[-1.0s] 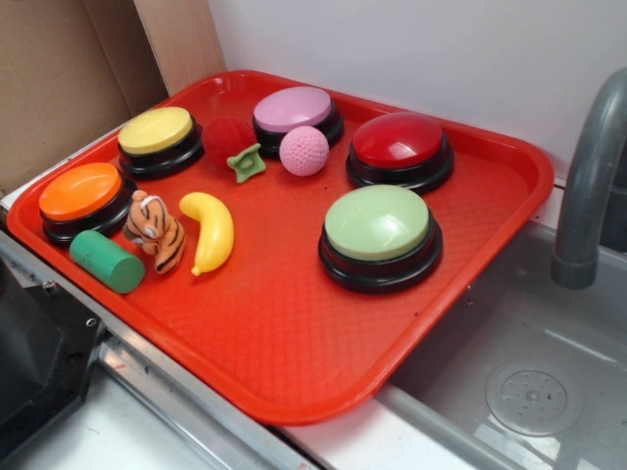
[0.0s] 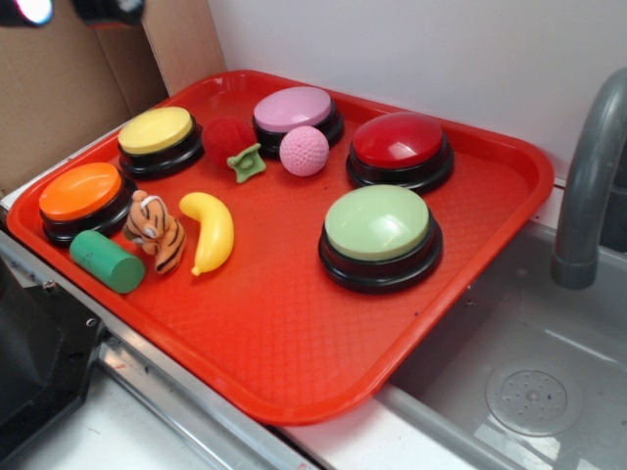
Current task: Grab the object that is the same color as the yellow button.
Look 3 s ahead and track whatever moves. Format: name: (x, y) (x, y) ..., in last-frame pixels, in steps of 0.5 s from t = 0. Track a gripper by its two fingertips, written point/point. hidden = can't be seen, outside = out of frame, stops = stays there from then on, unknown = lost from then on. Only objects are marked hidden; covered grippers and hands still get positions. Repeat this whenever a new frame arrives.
yellow toy banana: (213, 231) (208, 233) (204, 234) (200, 236) (194, 221) (179, 167) (164, 92)
striped toy tiger: (155, 231) (154, 236) (152, 240) (151, 245) (147, 240) (140, 231) (140, 240)
robot's right gripper: (45, 44)/(117, 42) (109, 122)/(190, 120) (147, 205)/(223, 205) (172, 248)/(243, 240) (185, 251)/(237, 243) (184, 182)/(230, 182) (172, 70)/(212, 74)

